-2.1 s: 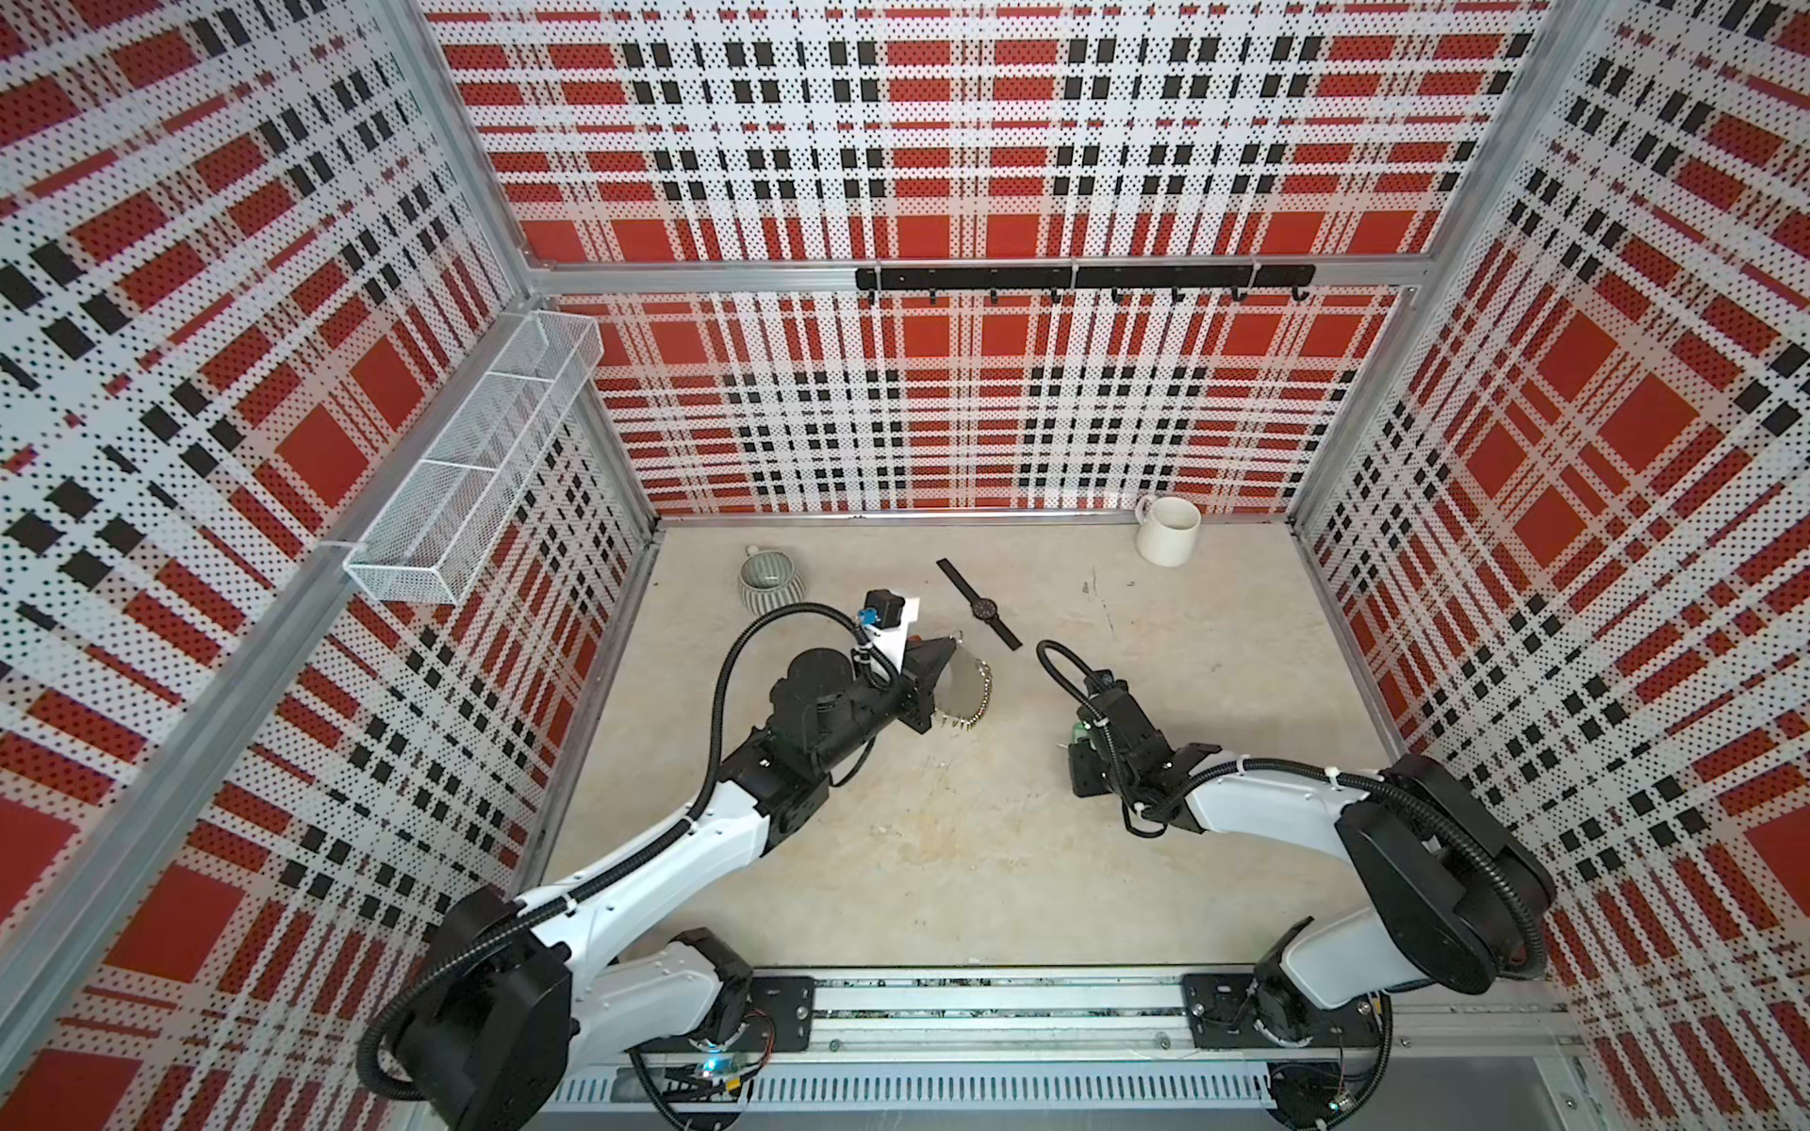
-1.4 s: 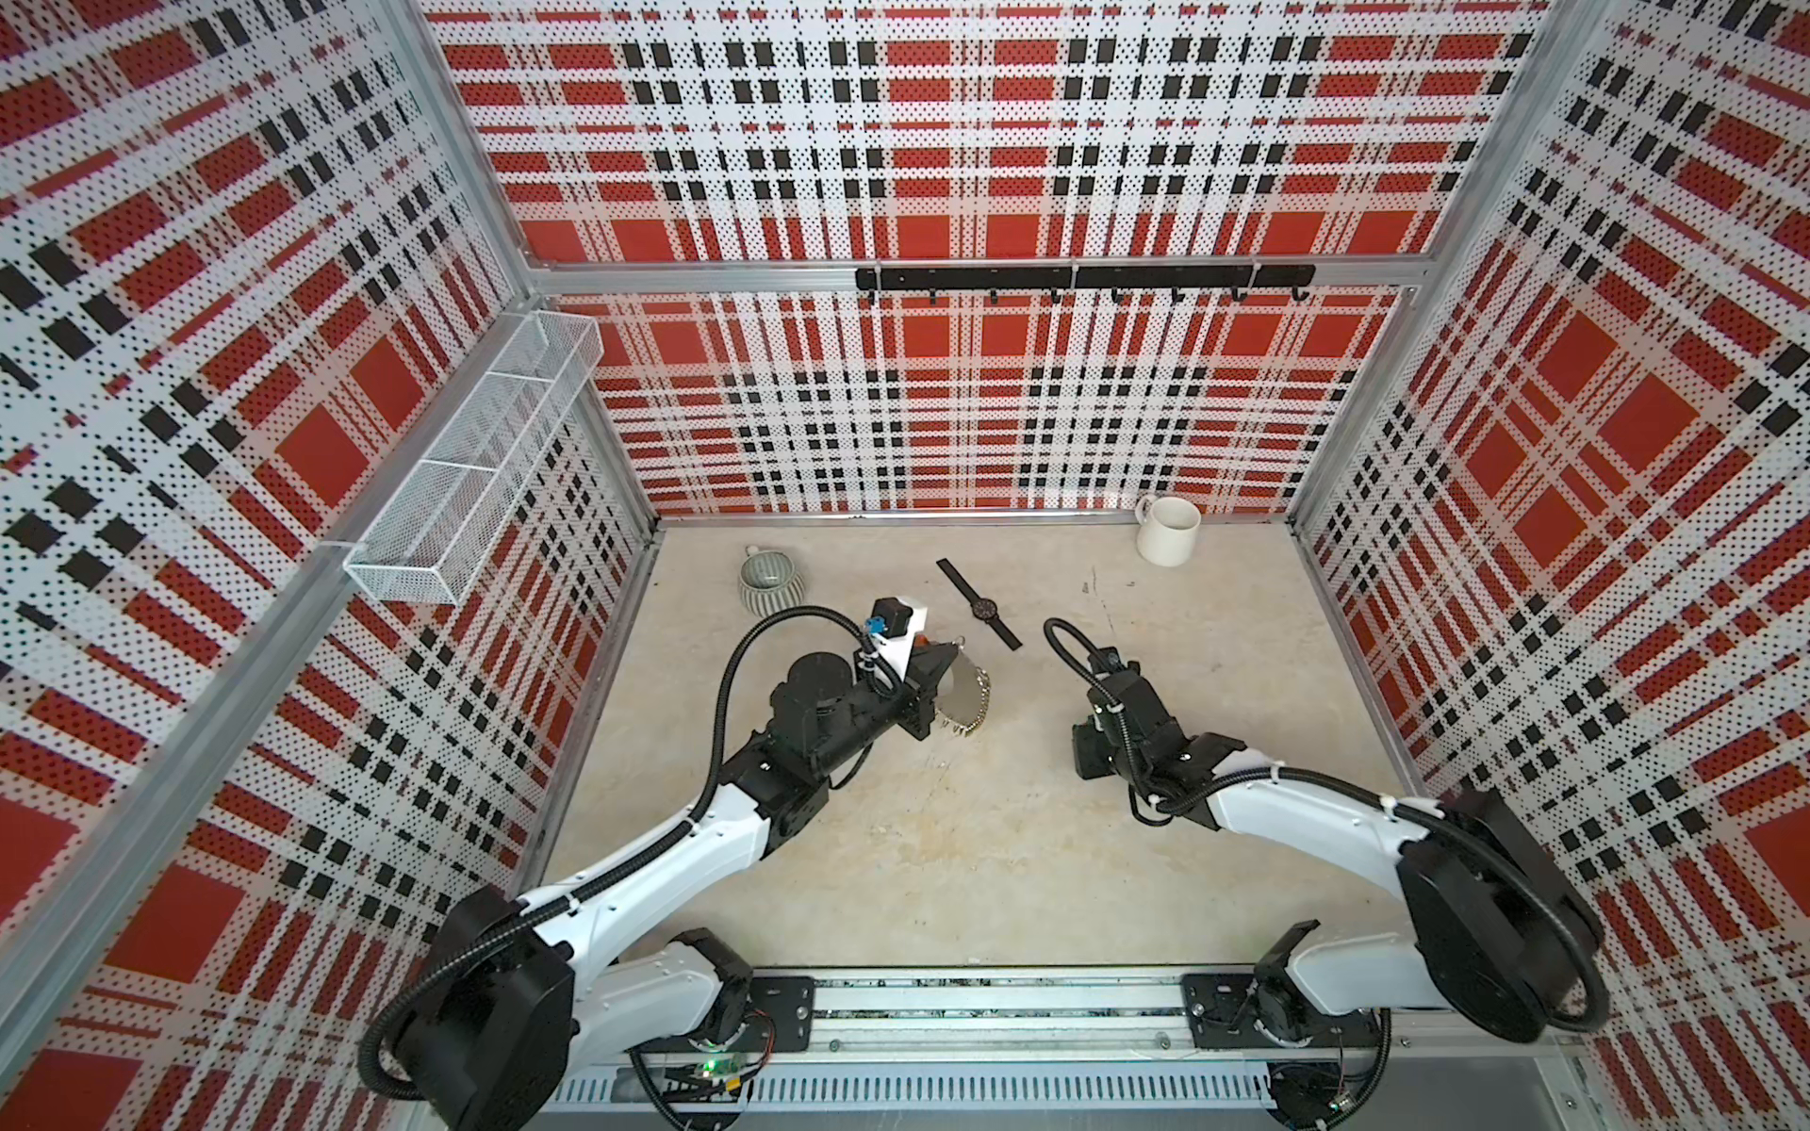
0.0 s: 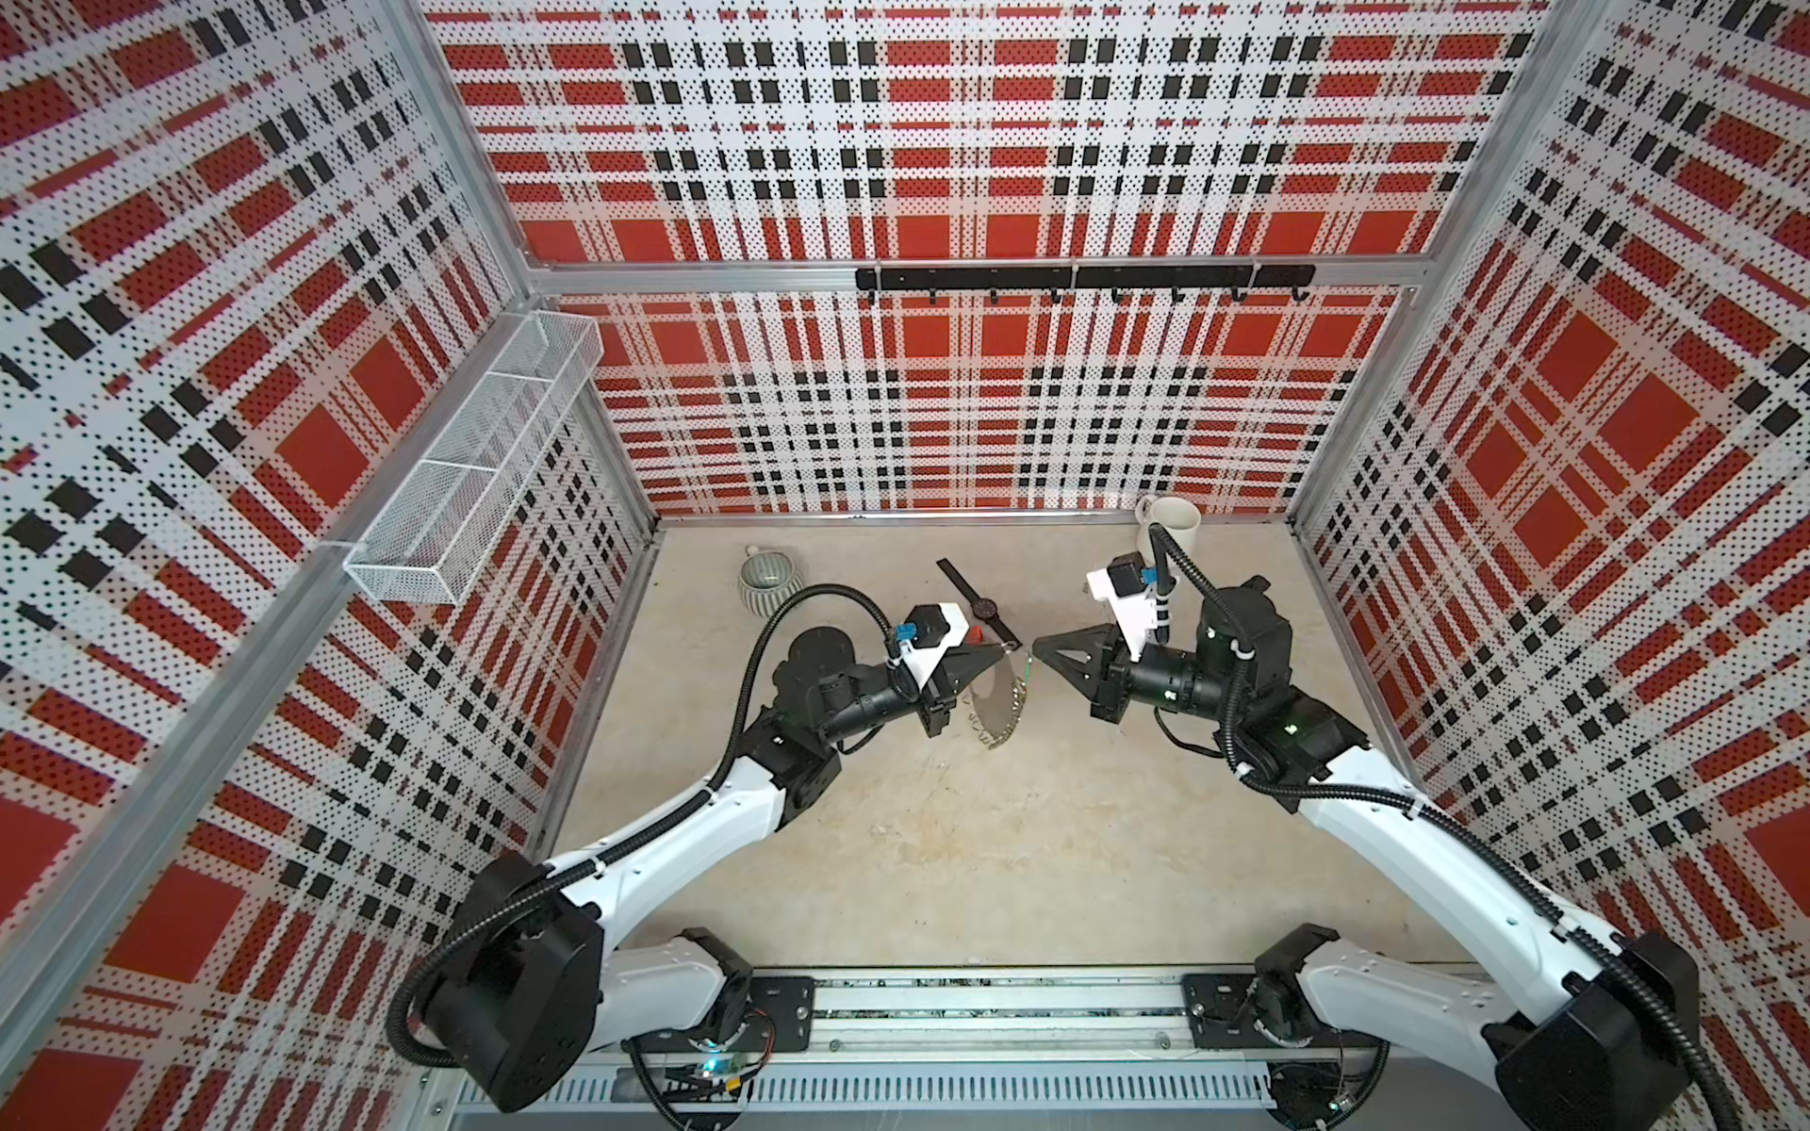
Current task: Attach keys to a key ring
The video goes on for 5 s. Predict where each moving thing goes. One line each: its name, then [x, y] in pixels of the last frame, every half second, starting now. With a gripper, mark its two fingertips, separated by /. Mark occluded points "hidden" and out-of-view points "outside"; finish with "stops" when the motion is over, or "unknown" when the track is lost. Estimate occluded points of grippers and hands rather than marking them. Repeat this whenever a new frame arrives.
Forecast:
red key: [976, 639] [987, 676] [978, 631] [976, 625] [978, 663] [972, 610] [969, 607] [970, 615] [982, 608] [984, 605] [998, 622]
robot's right gripper: [1035, 648]/[1036, 647] [1021, 631]/[1022, 631] [1024, 623]/[1024, 622] [1030, 619]/[1031, 618] [1029, 621]/[1030, 620] [1017, 610]/[1018, 610] [1017, 608]/[1018, 608] [1016, 614]/[1017, 613] [1025, 609]/[1042, 601] [1031, 581]/[1047, 567] [1023, 599]/[1036, 585]

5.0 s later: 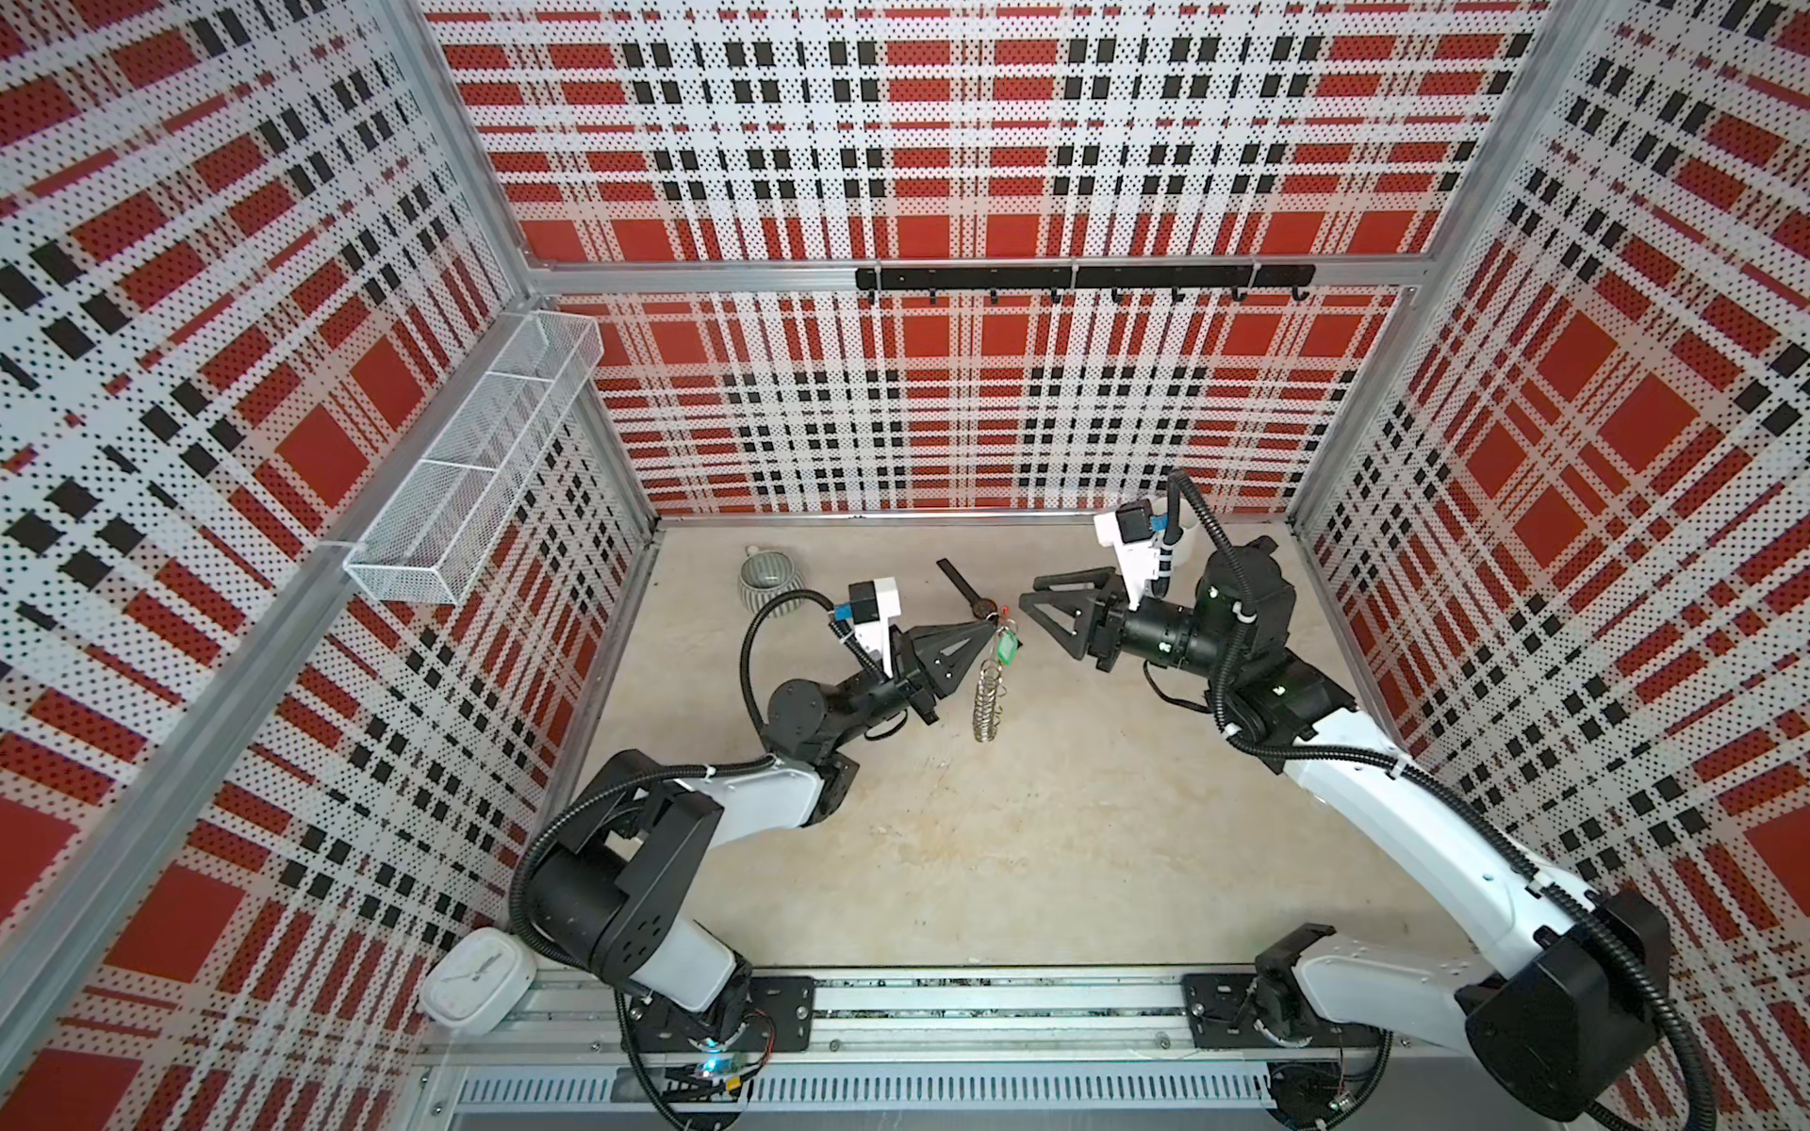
red key: [998, 622] [987, 611] [959, 611] [961, 619] [958, 610] [956, 605] [988, 615] [1020, 648] [1004, 647] [987, 647] [984, 611]
robot's right gripper: [1023, 599]/[1036, 585] [1005, 606]/[1013, 596] [1004, 604]/[1010, 592] [1002, 608]/[1006, 597] [1001, 610]/[1004, 600] [1000, 609]/[1000, 608] [1001, 608]/[1001, 607] [1001, 609]/[1003, 608] [1001, 624]/[1002, 622] stops

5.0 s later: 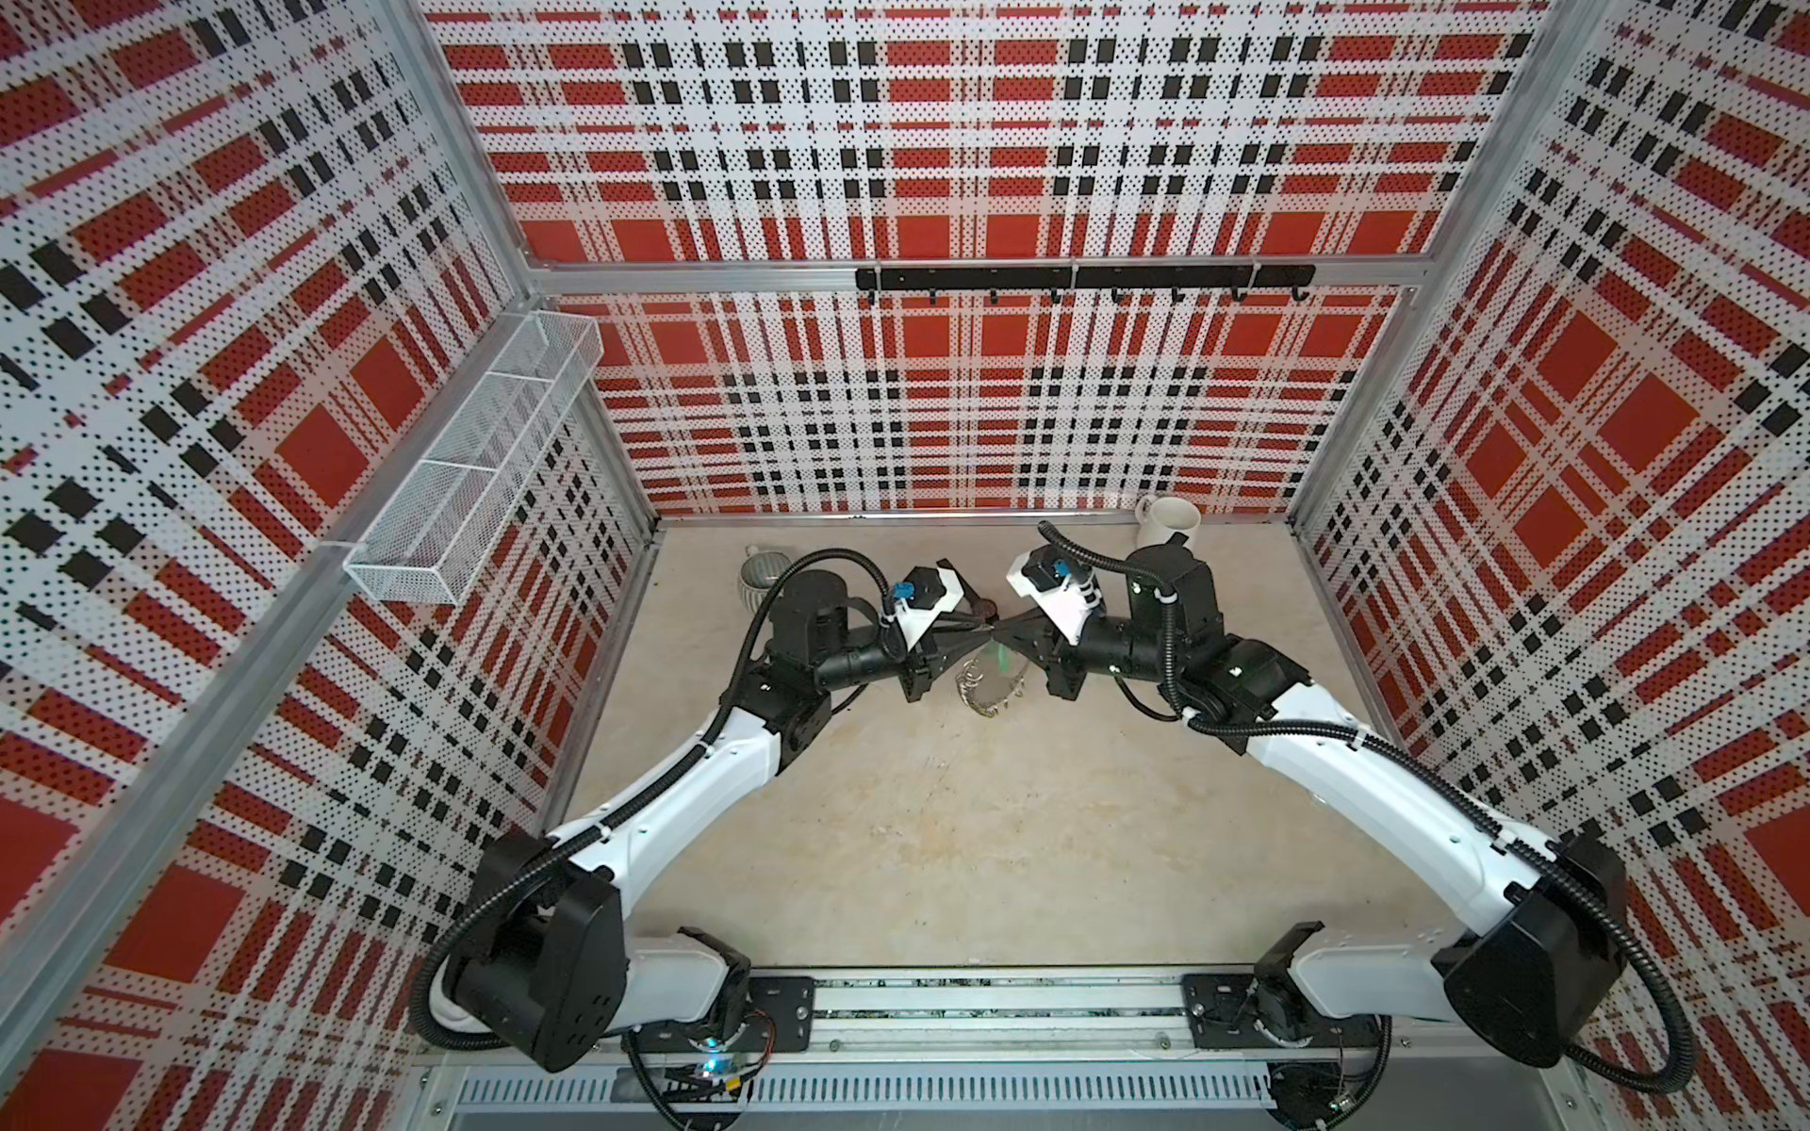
red key: [984, 611] [987, 614] [956, 667] [993, 619] [987, 616] [982, 613] [972, 613] [960, 614] [956, 618] [952, 613] [974, 603]
robot's right gripper: [993, 633]/[994, 631] [993, 632]/[994, 631] [991, 632]/[992, 630] [996, 614]/[1010, 594] [1017, 605]/[1033, 586] [995, 612]/[1014, 596] [996, 598]/[1004, 592] [995, 599]/[1013, 586] [995, 602]/[1001, 598] [998, 606]/[998, 606] [1010, 607]/[1032, 595]

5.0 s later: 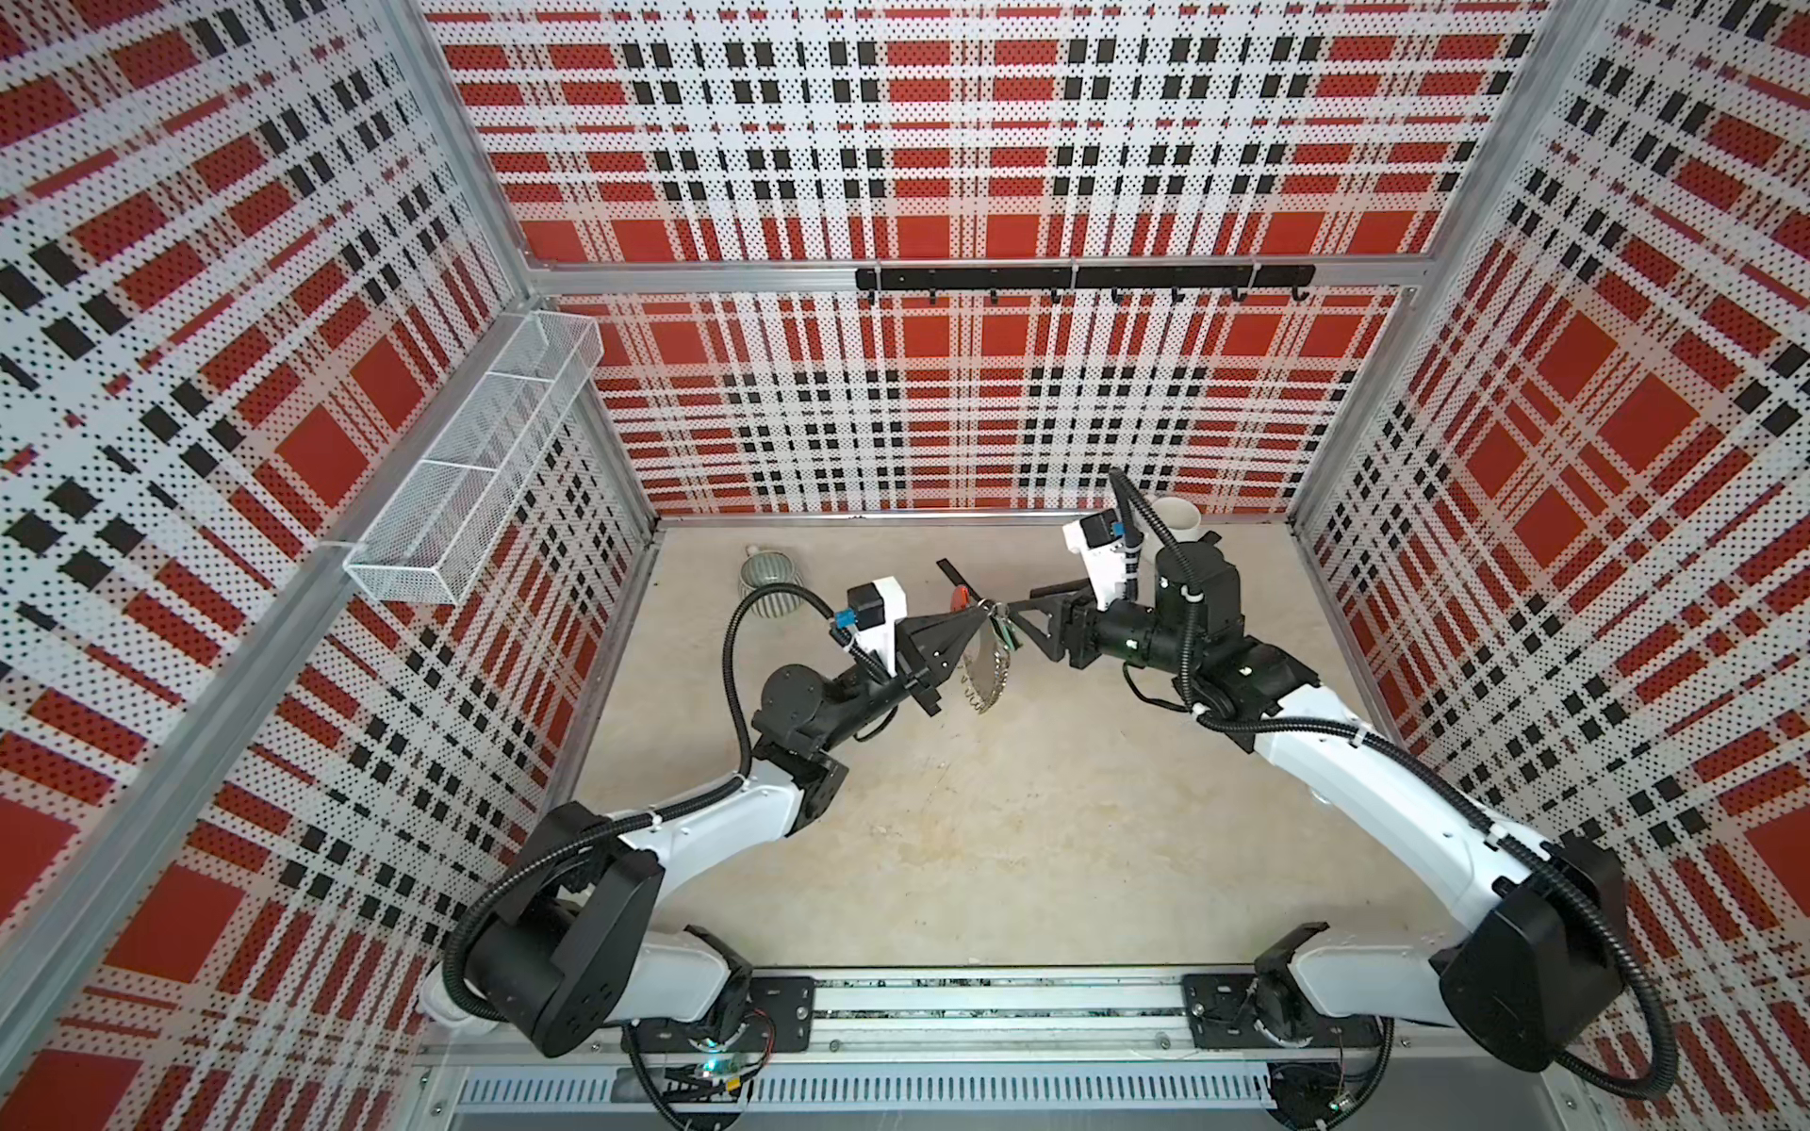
metal key ring plate: [984, 662] [995, 673] [990, 676] [987, 667] [995, 673] [992, 671] [990, 661] [991, 677] [1018, 672] [1014, 682] [1003, 678]
red key: [973, 602] [993, 608] [987, 608] [976, 602] [964, 608] [976, 604] [1002, 622] [1024, 659] hidden [973, 679] [997, 642]
robot's right gripper: [1007, 609]/[1030, 597] [1007, 604]/[1018, 589] [995, 611]/[1001, 600] [992, 612]/[995, 607] [991, 614]/[995, 606] [992, 613]/[993, 611] [1011, 604]/[1012, 603] [1001, 622]/[1003, 621] [1001, 628]/[1002, 626] [999, 635]/[1008, 623] [1009, 625]/[1023, 610]

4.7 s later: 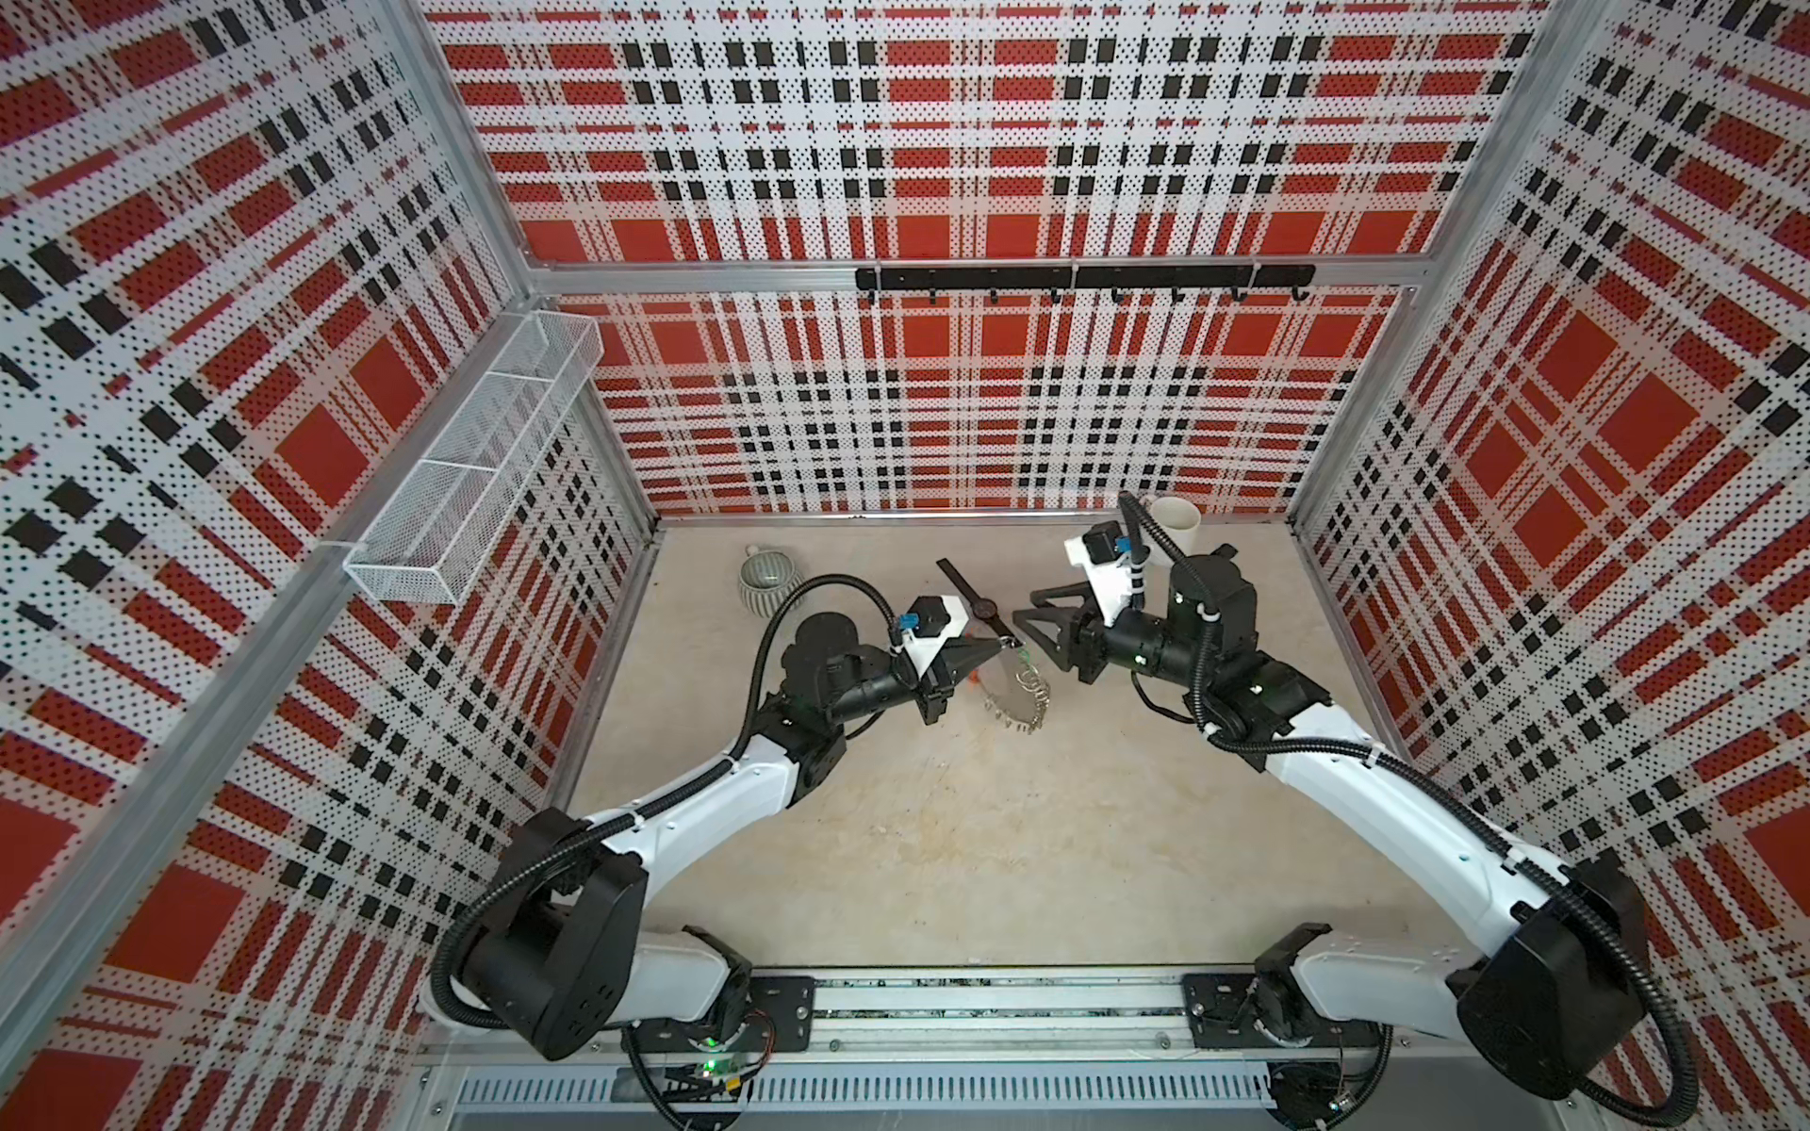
red key: [973, 679] [1018, 611] [968, 611] [967, 608] [973, 606] stops
robot's right gripper: [1013, 617]/[1030, 600] [1007, 629]/[1016, 617] [1009, 630]/[1011, 627] [1005, 634]/[1006, 631] [1010, 645]/[1020, 633] [1017, 618]/[1026, 598] [1005, 619]/[1009, 605] [1001, 620]/[1003, 610] [1002, 616]/[1002, 615] [1002, 625]/[1003, 624] [1010, 622]/[1019, 607]

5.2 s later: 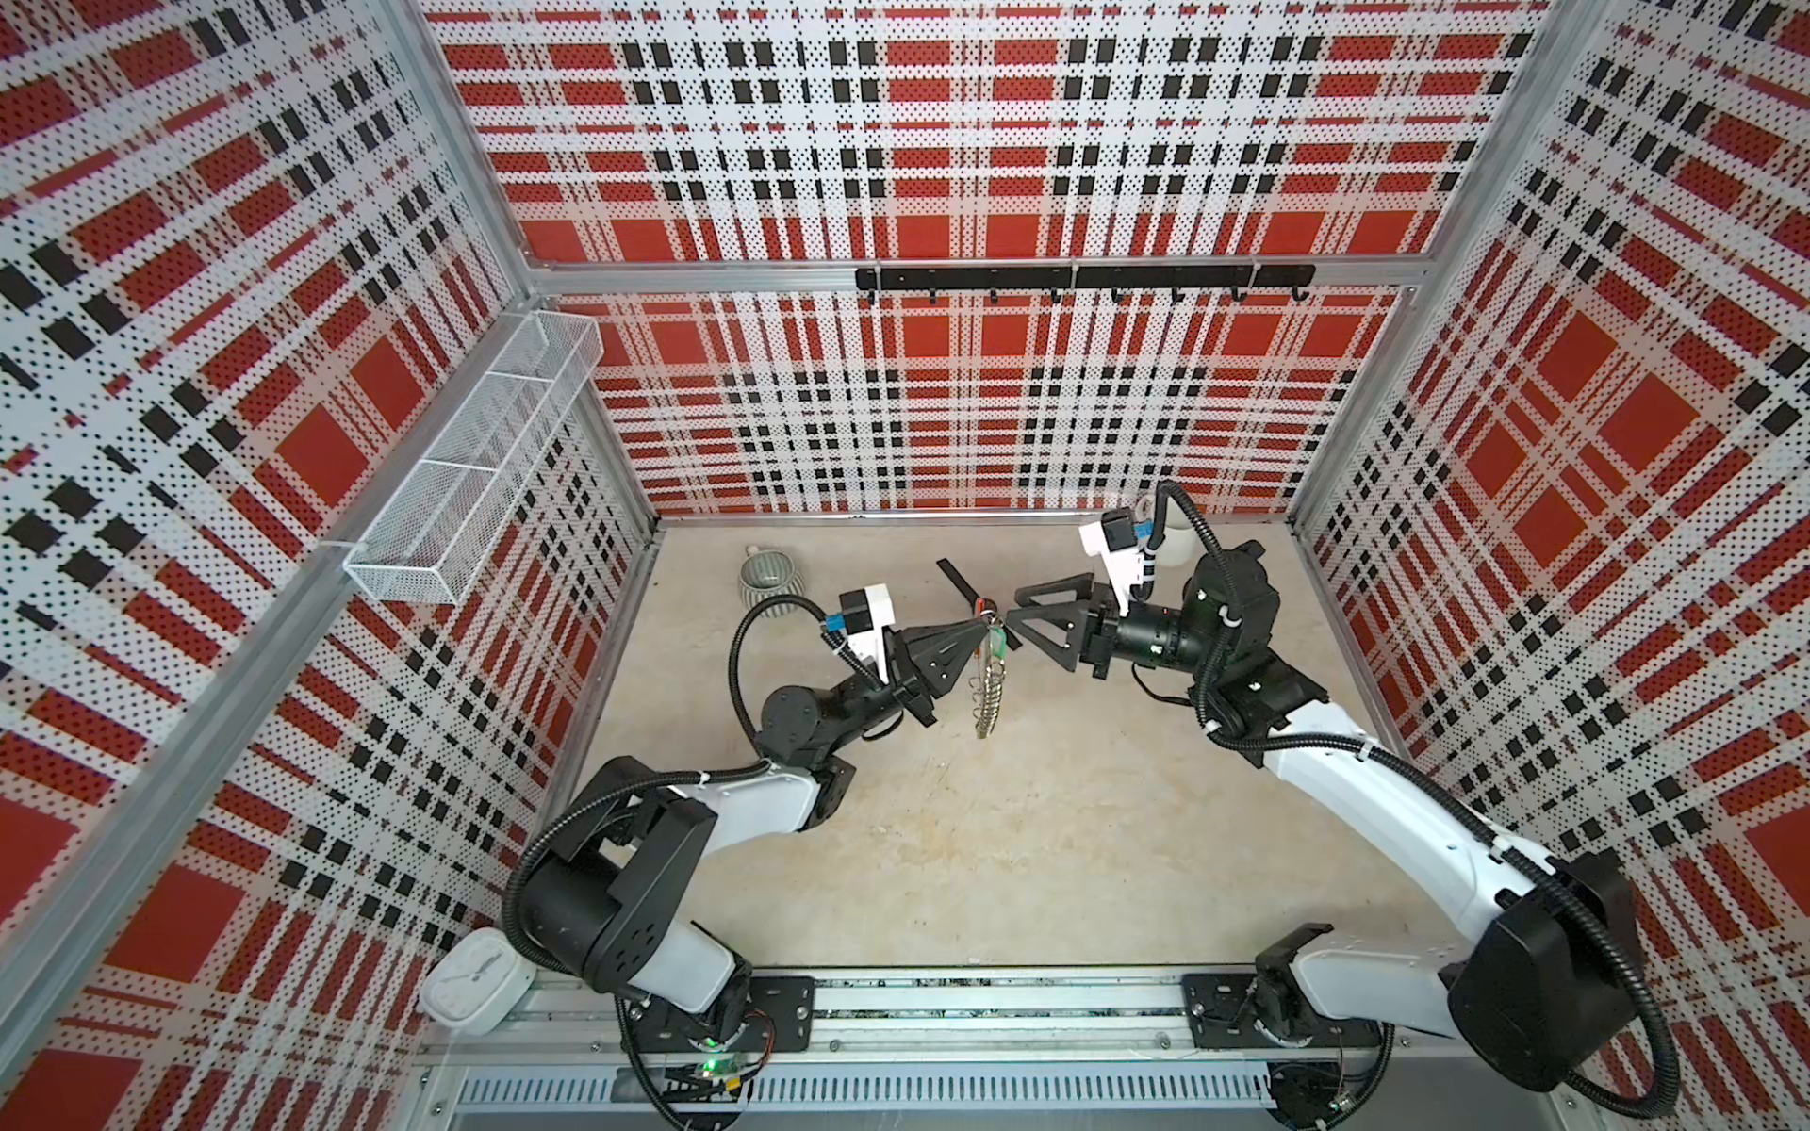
red key: [984, 605] [986, 605] [980, 605] [984, 614] [987, 656] [1004, 669] [1011, 665] [1002, 655] [997, 642] [995, 629] [993, 616]

